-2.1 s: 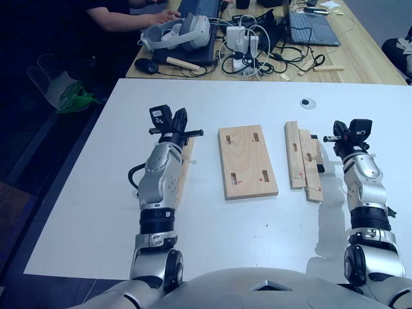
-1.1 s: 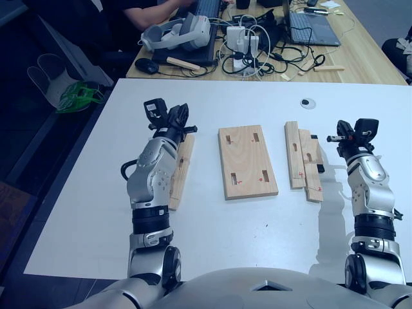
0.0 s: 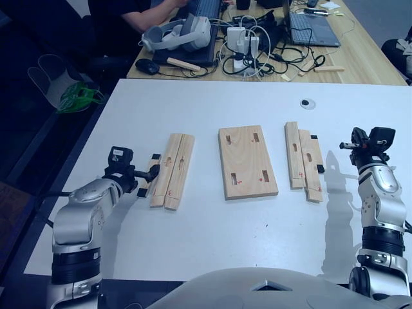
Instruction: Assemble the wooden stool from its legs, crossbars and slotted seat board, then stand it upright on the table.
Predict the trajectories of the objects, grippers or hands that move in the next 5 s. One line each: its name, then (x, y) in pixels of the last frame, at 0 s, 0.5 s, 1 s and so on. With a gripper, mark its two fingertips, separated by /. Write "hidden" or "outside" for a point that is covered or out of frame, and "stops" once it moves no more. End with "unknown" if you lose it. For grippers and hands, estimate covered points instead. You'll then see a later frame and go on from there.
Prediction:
short wooden crossbar with black ends: (149, 175) (150, 175) (153, 175) (153, 176) (153, 176) (156, 148) (163, 63) (244, 82) (266, 99) (282, 93) (315, 96)
left gripper: (122, 162)/(158, 165) (111, 172)/(152, 175) (117, 179)/(156, 182) (124, 180)/(160, 184) (137, 179)/(159, 184) (149, 153)/(158, 155) (159, 73)/(167, 75) (238, 92)/(244, 99) (257, 109)/(264, 116) (251, 99)/(261, 103) (180, 71)/(199, 62)
right gripper: (353, 128)/(357, 127) (353, 129)/(357, 128) (354, 128)/(358, 128) (353, 129)/(357, 129) (353, 129)/(356, 128) (345, 107)/(349, 107) (322, 47)/(330, 46) (271, 65)/(281, 63) (265, 70)/(280, 70) (275, 58)/(290, 61) (314, 69)/(329, 65)

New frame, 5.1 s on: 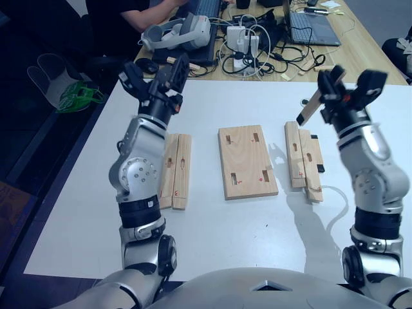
short wooden crossbar with black ends: (321, 97) (322, 117) (322, 134) (318, 139) (319, 138) (325, 138) (330, 137) (332, 136) (334, 138) stops
wooden leg marked 2: (310, 165) (310, 165) (310, 164) (306, 164) (307, 163) (312, 162) (318, 161) stops
short wooden crossbar with black ends: (317, 154) (317, 154) (317, 154) (317, 154) (319, 154) (325, 154) (331, 153) stops
left gripper: (165, 66)/(186, 54) (165, 80)/(192, 66) (170, 84)/(198, 70) (175, 87)/(204, 73) (176, 91)/(204, 77) (175, 93)/(201, 79) (173, 96)/(199, 81) (170, 102)/(195, 84) (169, 105)/(194, 84) stops
right gripper: (321, 71)/(337, 66) (319, 96)/(330, 93) (319, 115)/(327, 114) (316, 120)/(324, 119) (317, 119)/(325, 118) (324, 119)/(332, 118) (331, 120)/(339, 119) (345, 83)/(363, 83) (341, 80)/(363, 79) (336, 92)/(357, 91) (338, 91)/(359, 91)

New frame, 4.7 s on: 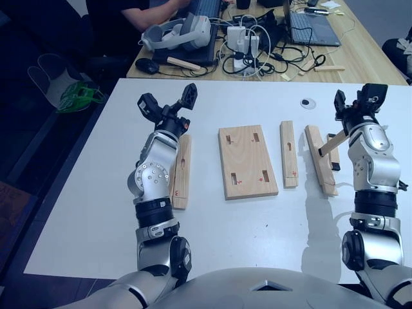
short wooden crossbar with black ends: (337, 139) (336, 139) (335, 139) (336, 140) (359, 159) (359, 160) hidden (356, 138) (312, 72) (289, 49) (286, 32)
wooden leg marked 2: (321, 160) (321, 160) (321, 160) (323, 160) (335, 158) (335, 158) (331, 158) (330, 140) (286, 97) (266, 82) (261, 65)
left gripper: (167, 104)/(193, 84) (168, 104)/(194, 83) (169, 104)/(194, 83) (168, 104)/(193, 83) (167, 104)/(192, 82) (166, 106)/(191, 83) (166, 106)/(191, 83) (166, 106)/(191, 83) (192, 59)/(221, 36) (206, 58)/(231, 35) (216, 59)/(240, 42)
right gripper: (339, 90)/(360, 90) (337, 92)/(358, 92) (328, 90)/(349, 90) (304, 94)/(322, 89) (323, 132)/(336, 131) (327, 135)/(339, 135) (325, 142)/(337, 142) (323, 124)/(335, 122) (273, 97)/(277, 86) (251, 84)/(255, 72) (245, 70)/(249, 55)

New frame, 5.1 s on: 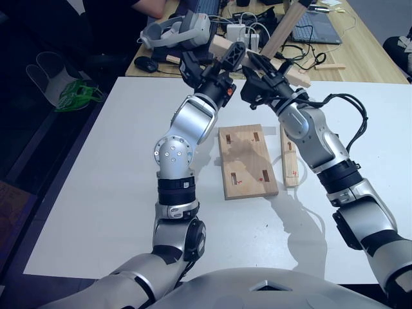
short wooden crossbar with black ends: (286, 28) (280, 37) (280, 45) (260, 34) (248, 30) (245, 35) (243, 72) (220, 110) (222, 117) (224, 122) (227, 125)
slotted wooden seat board: (248, 162) (248, 162) (248, 162) (248, 162) (247, 161) (242, 156) (230, 136) stops
wooden leg marked 2: (260, 62) (256, 73) (253, 75) (232, 61) (213, 50) (211, 55) (207, 73) (189, 111) (189, 116) (192, 118) (196, 119)
left gripper: (218, 59)/(242, 43) (219, 61)/(234, 48) (220, 64)/(229, 55) (199, 51)/(207, 41) (182, 38)/(190, 24) (180, 42)/(189, 30) (182, 57)/(194, 50) (167, 92)/(180, 88) (169, 98)/(182, 94) (173, 101)/(187, 97) (179, 102)/(193, 99)
right gripper: (243, 67)/(248, 52) (239, 78)/(243, 64) (238, 83)/(242, 68) (252, 155)/(253, 136) (284, 195)/(284, 190) (256, 189)/(256, 184) (219, 146)/(219, 144) (292, 185)/(292, 183) (289, 184)/(289, 182) (286, 183)/(286, 180) (284, 181)/(284, 178)

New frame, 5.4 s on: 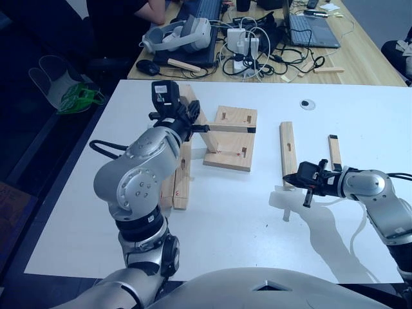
wooden leg marked 1: (169, 171) (169, 171) (169, 171) (169, 171) (169, 172) (169, 172) (165, 169) (161, 165) (160, 165) (162, 163) (149, 129)
left gripper: (183, 103)/(198, 101) (138, 60)/(168, 57) (79, 62)/(122, 62) (136, 165)/(176, 168) (127, 180)/(165, 185) (132, 180)/(169, 185) (128, 176)/(165, 182) (126, 174)/(163, 179) (135, 176)/(167, 181) (146, 178)/(168, 182) (138, 153)/(156, 154)
right gripper: (283, 179)/(283, 176) (281, 178)/(281, 176) (282, 179)/(282, 176) (283, 182)/(283, 180) (277, 173)/(277, 170) (274, 167)/(275, 164) (273, 163)/(273, 160) (273, 161)/(273, 158) (272, 160)/(273, 157) (273, 156)/(274, 154) (288, 124)/(291, 122)

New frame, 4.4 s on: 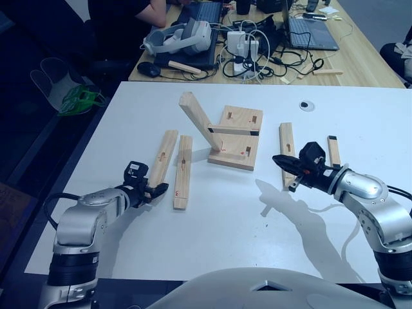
short wooden crossbar with black ends: (233, 129) (233, 129) (233, 129) (233, 129) (233, 129) (233, 129) (233, 129) (233, 129) (233, 129) (236, 129) (251, 131)
wooden leg marked 1: (160, 165) (167, 152) (76, 35) (162, 16) (234, 4) (251, 13) (275, 7) (315, 45) (300, 118) (290, 126) (297, 121)
wooden leg marked 2: (200, 121) (200, 121) (200, 121) (200, 121) (200, 121) (200, 121) (200, 121) (200, 121) (200, 121) (203, 122) (220, 130)
left gripper: (144, 180)/(168, 185) (153, 171)/(169, 173) (81, 80)/(102, 75) (145, 53)/(168, 61) (197, 36)/(221, 54) (197, 38)/(223, 66) (169, 11)/(203, 44) (119, 46)/(159, 48) (157, 116)/(194, 123) (162, 119)/(199, 127) (163, 115)/(201, 122)
right gripper: (272, 158)/(273, 156) (277, 148)/(279, 145) (330, 28)/(342, 26) outside outside outside outside outside (316, 92)/(329, 96) (306, 101)/(319, 105) (309, 97)/(322, 100)

